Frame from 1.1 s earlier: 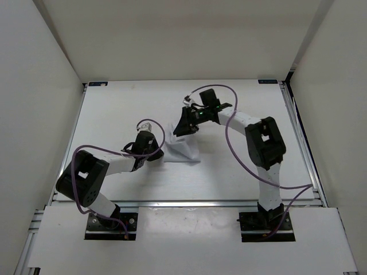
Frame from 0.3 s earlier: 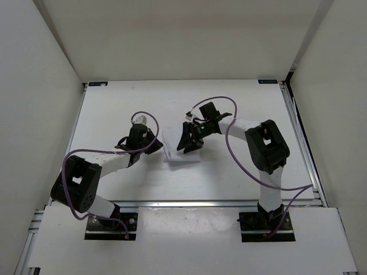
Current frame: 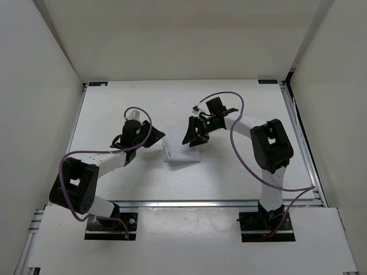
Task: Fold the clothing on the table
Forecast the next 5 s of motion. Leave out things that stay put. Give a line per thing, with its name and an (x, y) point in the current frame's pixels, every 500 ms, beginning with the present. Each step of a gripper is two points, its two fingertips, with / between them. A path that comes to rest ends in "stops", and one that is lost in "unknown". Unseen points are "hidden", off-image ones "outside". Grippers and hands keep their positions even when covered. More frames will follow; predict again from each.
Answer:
white cloth: (181, 144) (181, 144) (181, 144) (182, 144) (182, 139) stops
robot's left gripper: (160, 137)/(165, 134) (159, 142)/(164, 137) (163, 138)/(167, 134) (168, 135)/(168, 135) (174, 121)/(174, 121) (173, 124)/(174, 122) (160, 109)/(161, 107) (177, 135)/(177, 135) (169, 149)/(169, 149) (164, 147)/(164, 147) (151, 158)/(155, 157)
robot's right gripper: (182, 143)/(189, 146) (191, 139)/(198, 141) (193, 139)/(199, 142) (194, 138)/(200, 141) (195, 138)/(201, 141) (194, 142)/(197, 144) (191, 137)/(191, 137) (187, 142)/(187, 142) (196, 131)/(196, 131) (207, 133)/(209, 135) (226, 139)/(229, 142)

